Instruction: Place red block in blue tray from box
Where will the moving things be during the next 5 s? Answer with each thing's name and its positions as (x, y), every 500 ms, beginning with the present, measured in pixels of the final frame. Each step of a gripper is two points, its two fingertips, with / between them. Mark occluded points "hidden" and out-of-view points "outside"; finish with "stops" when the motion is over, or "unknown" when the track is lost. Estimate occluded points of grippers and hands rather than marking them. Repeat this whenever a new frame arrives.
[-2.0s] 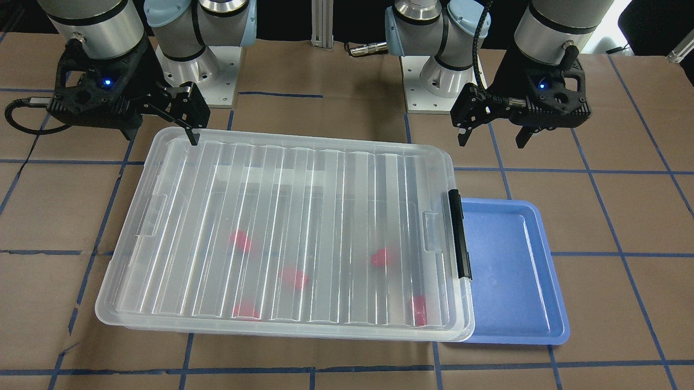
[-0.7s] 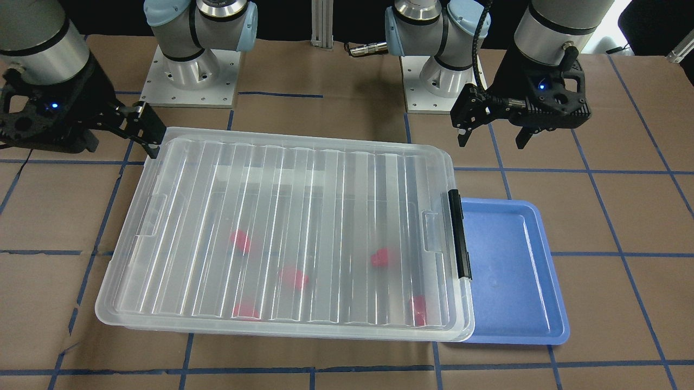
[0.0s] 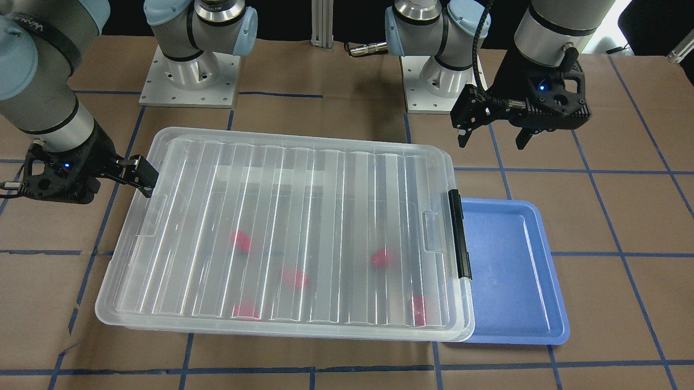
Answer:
clear plastic box lid: (293, 231) (293, 231) (285, 230) (272, 230) (242, 228) (211, 227) (196, 226) (190, 226) stops
robot's left gripper: (515, 146)/(463, 144) (515, 146)/(462, 144) (515, 146)/(462, 144) (514, 146)/(462, 144) (514, 146)/(462, 144) (514, 150)/(461, 143) (512, 158)/(461, 139) (500, 173)/(458, 142) (487, 192)/(461, 153) (453, 213)/(438, 173) (431, 236)/(421, 195)
robot's right gripper: (148, 192)/(99, 187) (150, 196)/(103, 193) (146, 196)/(99, 196) (128, 198)/(80, 199) (95, 198)/(47, 198) (65, 194)/(16, 194) (47, 193)/outside (29, 189)/outside (39, 157)/outside (142, 137)/(84, 130) (190, 132)/(133, 125)

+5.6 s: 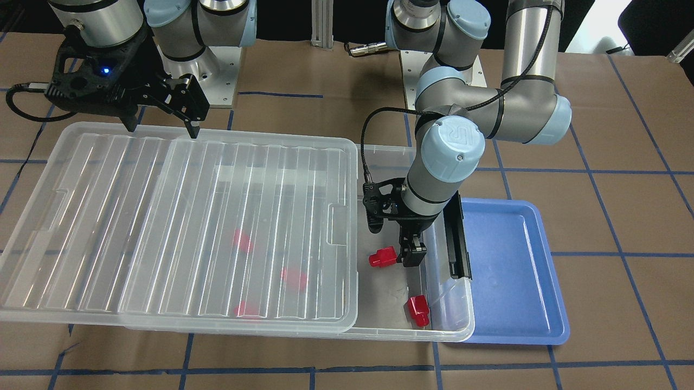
red block: (382, 258) (382, 258) (382, 258) (385, 255) (410, 238) (437, 220) (463, 202) (513, 218) (508, 249) (501, 267) (500, 269)
robot's left gripper: (402, 259)/(394, 220) (393, 270)/(386, 233) (386, 278)/(381, 245) (383, 265)/(381, 251) (393, 255)/(390, 240) (429, 235)/(424, 218) (462, 214)/(456, 197) (515, 228)/(510, 212) (505, 263)/(502, 248) (496, 279)/(492, 264) (508, 278)/(498, 242)
robot's right gripper: (193, 134)/(137, 127) (192, 137)/(135, 132) (192, 137)/(135, 132) (192, 137)/(135, 132) (192, 137)/(136, 132) (191, 137)/(134, 132) (156, 143)/(97, 140) (56, 154)/outside outside outside (9, 197)/outside

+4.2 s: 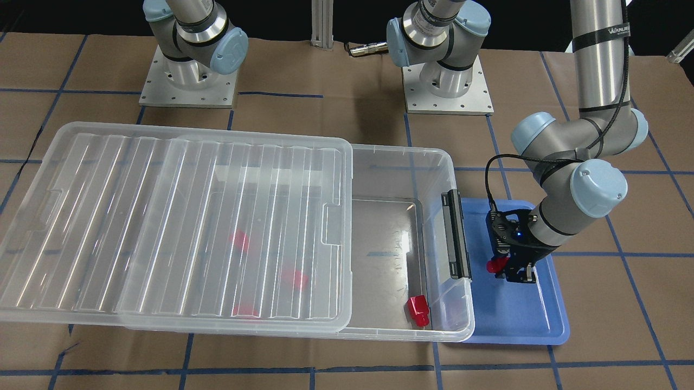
clear plastic box lid: (184, 226) (184, 226) (184, 226) (189, 227) (204, 228) (220, 229) (236, 229) (252, 229) (267, 229) (277, 230) (283, 230)
robot's left gripper: (498, 274)/(495, 260) (499, 284)/(492, 257) (520, 259)/(507, 220) (526, 214)/(499, 174) (493, 192)/(449, 160) (500, 183)/(445, 170) (490, 169)/(435, 167) stops
robot's right gripper: outside (1, 201)/outside (18, 193)/outside (32, 194)/outside (46, 197)/outside (59, 199)/(11, 198) (74, 196)/(27, 196) (96, 193)/(50, 191) (111, 193)/(65, 192) (125, 194)/(79, 194) (125, 195)/(77, 196)

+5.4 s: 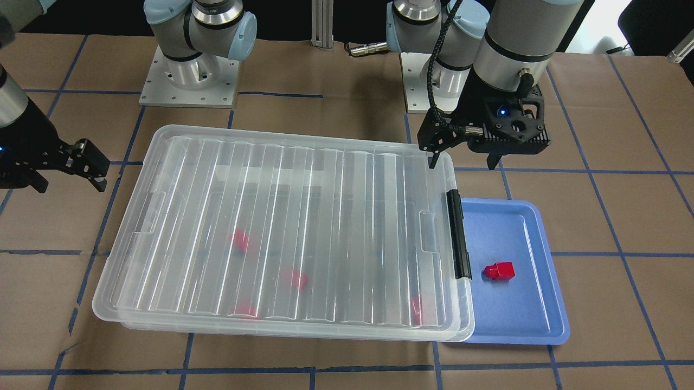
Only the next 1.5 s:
robot's right gripper: (103, 186)/(49, 187) (134, 156)/(73, 156) (179, 142)/(120, 140) (187, 139)/(128, 137)

